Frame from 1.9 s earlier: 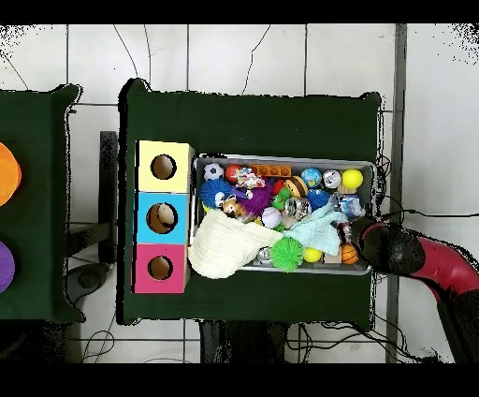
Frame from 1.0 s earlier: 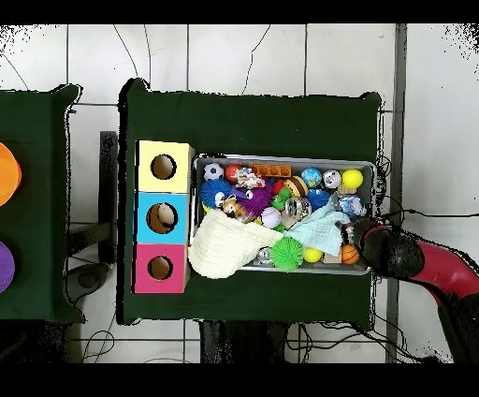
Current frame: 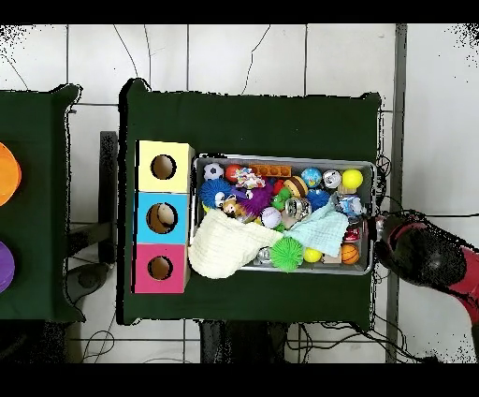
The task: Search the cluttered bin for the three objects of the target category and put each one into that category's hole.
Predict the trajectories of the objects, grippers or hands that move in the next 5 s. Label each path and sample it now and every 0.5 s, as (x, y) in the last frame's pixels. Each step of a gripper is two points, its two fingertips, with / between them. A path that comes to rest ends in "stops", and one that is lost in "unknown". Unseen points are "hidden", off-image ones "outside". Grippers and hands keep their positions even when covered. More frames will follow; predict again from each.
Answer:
robot gripper: (367, 219)/(365, 238) (350, 220)/(348, 239) (331, 219)/(333, 237) (329, 220)/(331, 237) (333, 217)/(335, 234) (341, 210)/(342, 228) (336, 205)/(338, 223) (334, 200)/(336, 217) (340, 194)/(340, 211) (343, 190)/(343, 208) (348, 187)/(347, 205)

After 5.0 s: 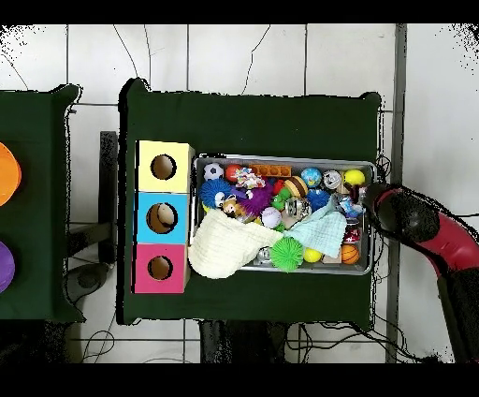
blue and clear wrapped packet: (349, 205) (349, 205) (349, 205) (348, 206) (348, 206) (348, 209) (348, 211) (348, 213) (348, 213) (349, 215) (351, 219)
robot gripper: (348, 187)/(347, 205) (348, 187)/(348, 205) (346, 192)/(345, 210) (344, 197)/(343, 215) (343, 201)/(342, 218) (342, 204)/(341, 220) (342, 207)/(341, 221) (342, 209)/(341, 221) (342, 210)/(342, 221) (343, 212)/(343, 222) (347, 217)/(346, 227)

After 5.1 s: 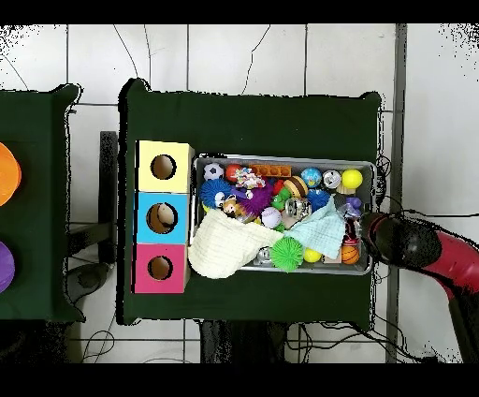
blue and clear wrapped packet: (352, 220) (349, 230) (330, 239) (309, 248) (284, 253) (263, 253) (246, 254) (239, 255) hidden hidden hidden
robot gripper: (348, 219)/(347, 228) (343, 228)/(342, 238) (324, 237)/(323, 247) (303, 245)/(303, 254) (279, 249)/(279, 258) (257, 249)/(257, 258) (242, 249)/(242, 259) (232, 251)/(232, 260) (216, 252)/(215, 262) (195, 251)/(194, 261) (180, 250)/(179, 260)

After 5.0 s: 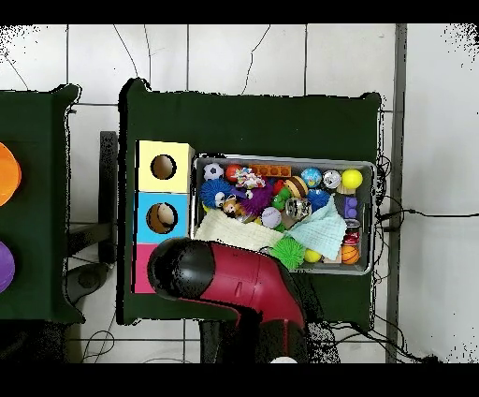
robot gripper: (178, 250)/(177, 260) (168, 246)/(168, 256) (153, 236)/(152, 246) (150, 225)/(149, 234) (154, 217)/(154, 226) (158, 212)/(158, 222) (159, 211)/(158, 221) (159, 210)/(158, 222) (160, 208)/(159, 224) (162, 206)/(162, 225) (188, 204)/(182, 220)

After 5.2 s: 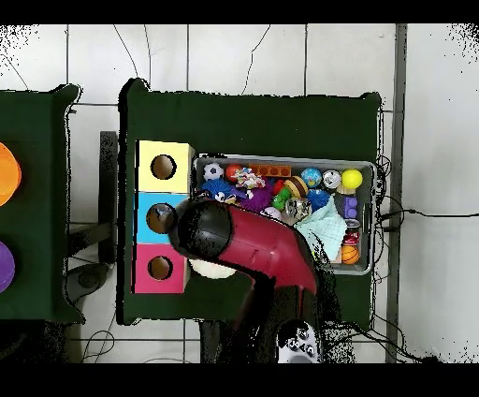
robot gripper: (204, 202)/(195, 217) (272, 215)/(259, 227) (285, 236)/(272, 247) (270, 243)/(259, 255) (255, 245)/(244, 258) (234, 245)/(224, 258) (224, 247)/(214, 260) (226, 247)/(217, 259) (229, 245)/(220, 257) (232, 246)/(224, 258) (238, 247)/(229, 259)

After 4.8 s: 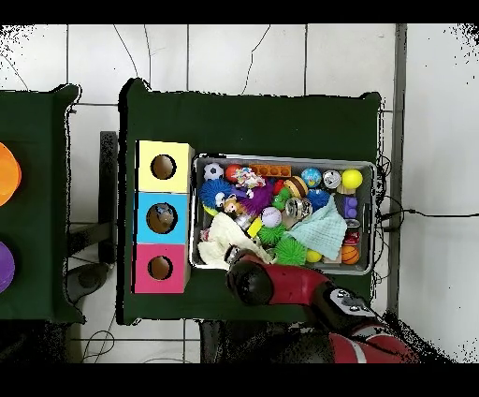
cream cloth: (228, 246) (230, 246) (232, 247) (236, 249) (243, 250) (253, 250) (256, 248) (258, 247) (259, 247) (264, 245) (269, 243)
light green spiky ball: (290, 253) (292, 253) (293, 253) (294, 253) hidden (304, 258) stops
white baseball: (271, 217) (271, 217) (272, 216) (272, 215) (272, 215) (272, 214) (272, 212) stops
robot gripper: (236, 246)/(228, 258) (240, 247)/(232, 259) (244, 246)/(237, 259) (246, 245)/(241, 259) (253, 243)/(250, 258) (263, 239)/(262, 255) (265, 235)/(265, 251) (266, 233)/(267, 249) (268, 232)/(271, 247) (273, 229)/(278, 245) (278, 227)/(285, 241)

